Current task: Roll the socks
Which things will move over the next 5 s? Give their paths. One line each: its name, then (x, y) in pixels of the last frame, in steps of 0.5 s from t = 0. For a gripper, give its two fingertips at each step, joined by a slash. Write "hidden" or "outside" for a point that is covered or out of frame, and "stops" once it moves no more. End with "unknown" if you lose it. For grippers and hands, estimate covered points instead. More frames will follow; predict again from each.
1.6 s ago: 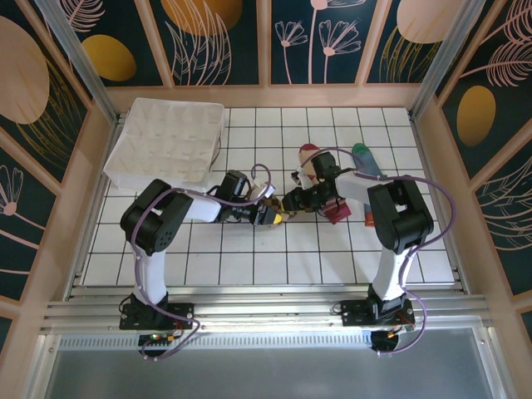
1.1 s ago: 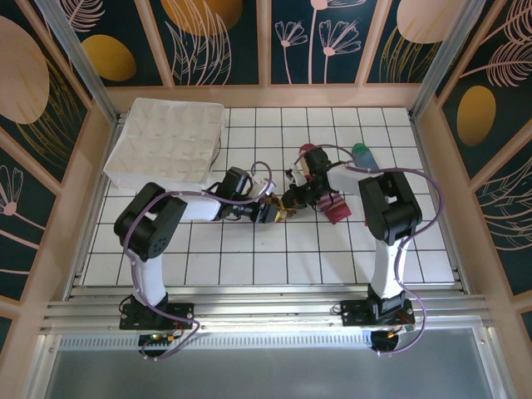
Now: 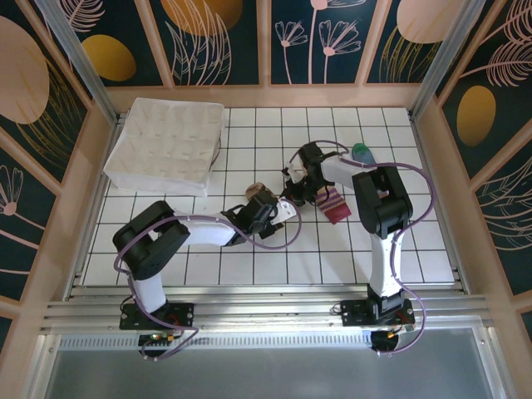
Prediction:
brown argyle socks: (270, 204) (273, 208) (276, 211) (276, 214) (275, 214) (272, 218) (272, 215) stops
robot's left gripper: (274, 210)/(279, 220) (281, 216)/(281, 217) (277, 219)/(278, 219) (277, 219)/(277, 219) (271, 216)/(279, 220) (263, 206)/(271, 209) (269, 202)/(271, 203) (270, 189)/(277, 193) (267, 206)/(273, 218) (272, 216)/(276, 229) (280, 221)/(280, 221)
robot's right gripper: (281, 208)/(282, 208) (287, 208)/(294, 209) (282, 205)/(290, 205) (280, 212)/(287, 212) (281, 214)/(281, 214) (276, 218)/(277, 218) (277, 220)/(278, 220) (279, 216)/(279, 216) (280, 216)/(280, 216) (280, 217)/(280, 217) (281, 216)/(286, 217)

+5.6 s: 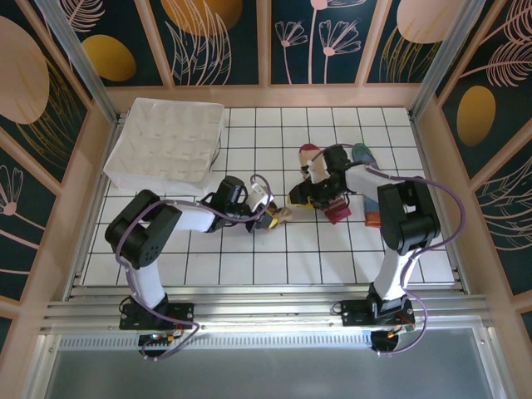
robot's left gripper: (274, 219)/(274, 219) (273, 217)/(273, 218) (258, 195)/(265, 205) (268, 210)/(274, 228) (277, 218)/(277, 219) (277, 217)/(278, 218) (278, 215)/(279, 216) (265, 205)/(272, 214) (276, 209)/(281, 226) (280, 214)/(281, 215) (281, 213)/(282, 213)
robot's right gripper: (288, 203)/(297, 206) (276, 212)/(281, 213) (277, 211)/(278, 211) (278, 211)/(279, 211) (281, 211)/(287, 213) (289, 197)/(298, 199) (280, 209)/(287, 210) (283, 208)/(284, 208) (282, 208)/(283, 209) (284, 209)/(285, 209) (291, 192)/(301, 197)

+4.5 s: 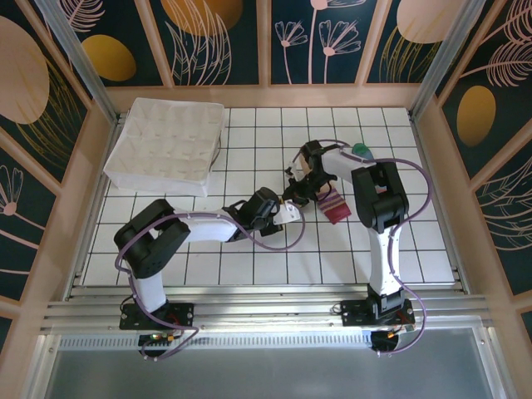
brown argyle socks: (280, 208) (283, 208) (285, 208) (285, 207) (285, 206) (285, 205) (286, 204) (286, 202) (280, 193) (272, 173) (268, 157)
robot's left gripper: (281, 214)/(281, 215) (281, 213)/(282, 213) (278, 209)/(279, 209) (278, 206)/(280, 207) (265, 199)/(274, 205) (275, 199)/(284, 214) (277, 204)/(280, 208) (280, 203)/(283, 206) (270, 199)/(280, 209) (227, 160)/(243, 168) (206, 167)/(218, 169)
robot's right gripper: (284, 209)/(286, 209) (291, 192)/(301, 197) (289, 195)/(299, 203) (285, 199)/(294, 206) (283, 199)/(287, 202) (282, 199)/(286, 201) (281, 197)/(293, 205) (280, 197)/(292, 206) (274, 195)/(276, 196) (276, 165)/(279, 166) (269, 155)/(272, 154)

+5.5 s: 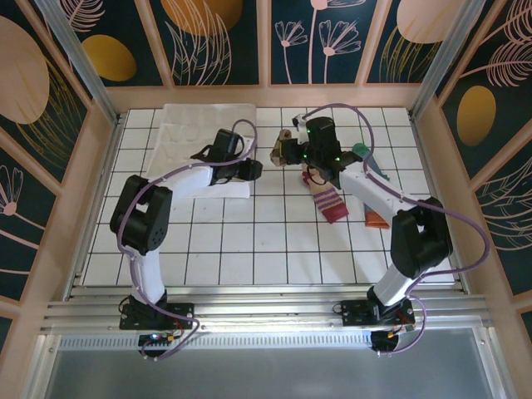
brown argyle socks: (282, 149) (263, 132) (251, 140) (250, 148) (249, 155) (249, 154) hidden hidden (249, 154) stops
tan and maroon striped socks: (321, 185) (321, 185) (321, 185) (321, 185) (321, 185) (321, 185) (321, 185) (316, 186) (307, 189) (307, 190) (305, 194)
white compartment organizer box: (205, 150) (214, 149) stops
robot's left gripper: (248, 167)/(258, 169) (237, 141)/(250, 144) (225, 169)/(234, 169) (223, 171)/(232, 170) (222, 169)/(231, 168) (221, 161)/(231, 160) (256, 150)/(265, 154) (285, 183)/(291, 192) (295, 213)/(297, 224) (303, 219)/(303, 232) (306, 229)/(306, 229)
robot's right gripper: (284, 146)/(287, 146) (266, 131)/(269, 130) (250, 138)/(253, 136) (252, 150)/(254, 147) (246, 154)/(256, 144) (253, 129)/(267, 122) (328, 173)/(341, 177) (331, 200)/(335, 201) (312, 214)/(319, 216) (313, 214)/(320, 215) (317, 217)/(326, 217)

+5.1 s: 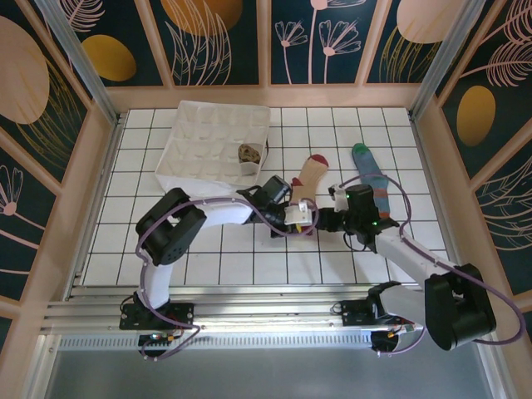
tan and maroon striped socks: (305, 195) (300, 200) (295, 205) stops
robot's left gripper: (299, 230)/(299, 231) (286, 234)/(286, 234) (273, 241)/(273, 241) (272, 242)/(272, 242) (272, 237)/(272, 237) (273, 231)/(274, 231) (273, 208)/(275, 219) (278, 203)/(282, 218) (280, 219)/(281, 222) (278, 225)/(278, 225) (272, 223)/(274, 228)
robot's right gripper: (312, 217)/(322, 216) (283, 231)/(292, 224) (285, 239)/(295, 228) (277, 244)/(286, 229) (274, 245)/(282, 230) (277, 233)/(277, 233) (286, 224)/(287, 223) (290, 218)/(290, 218) (286, 221)/(286, 220) stops

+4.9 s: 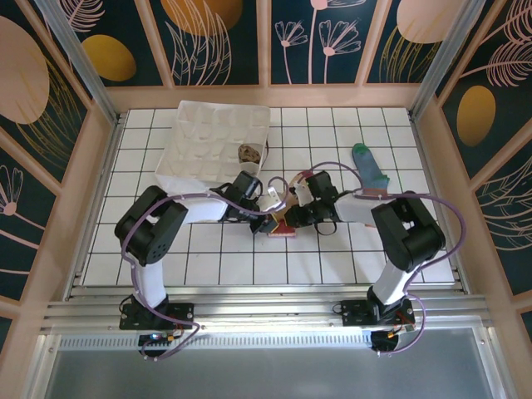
robot's left gripper: (276, 223)/(277, 226) (274, 214)/(276, 226) (275, 224)/(275, 234) (274, 224)/(274, 234) (277, 229)/(277, 240) (282, 233)/(282, 233) (286, 238)/(286, 238) (285, 238)/(285, 238) (283, 238)/(283, 238) (280, 232)/(280, 232) (275, 220)/(277, 226)
robot's right gripper: (286, 222)/(288, 221) (285, 222)/(287, 221) (285, 221)/(286, 221) (287, 221)/(288, 221) (286, 221)/(287, 221) (286, 223)/(288, 222) (298, 226)/(302, 226) (296, 224)/(301, 223) (289, 232)/(295, 230) (286, 236)/(292, 234) (292, 225)/(292, 225)

